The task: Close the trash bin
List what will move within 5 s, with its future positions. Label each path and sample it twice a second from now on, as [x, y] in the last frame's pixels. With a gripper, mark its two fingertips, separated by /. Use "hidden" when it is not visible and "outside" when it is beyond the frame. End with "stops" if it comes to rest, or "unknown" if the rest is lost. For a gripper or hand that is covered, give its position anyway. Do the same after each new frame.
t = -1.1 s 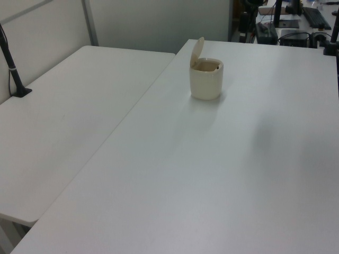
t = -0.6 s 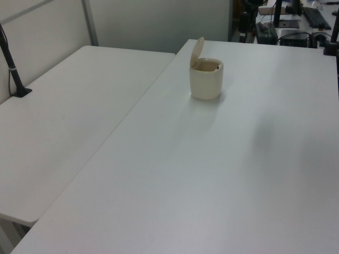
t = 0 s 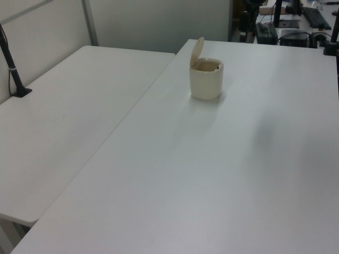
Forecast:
cream trash bin lid: [197, 52] [197, 52] [197, 52] [197, 52] [197, 52] [197, 52] [197, 52] [198, 52] [200, 53] [203, 56] [205, 62]
gripper: [250, 32]/[243, 41] [249, 31]/[241, 40] [238, 26]/[220, 26] [217, 15]/[208, 11] [196, 24]/[196, 23] [193, 31]/[193, 31] [195, 38]/[195, 38] [197, 39]/[197, 38] [200, 41]/[200, 41] [205, 48]/[205, 48] [211, 60]/[210, 60]

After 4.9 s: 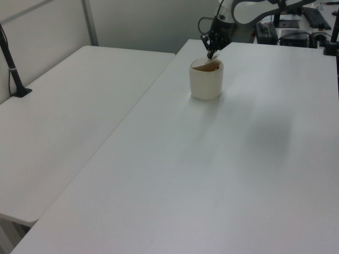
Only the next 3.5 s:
gripper: [209, 58]/[209, 57] [213, 66]/[213, 66] [213, 67]/[213, 67] [214, 66]/[214, 66] [225, 46]/[224, 46] [249, 33]/[236, 35] [255, 29]/[240, 34] [253, 27]/[246, 36]

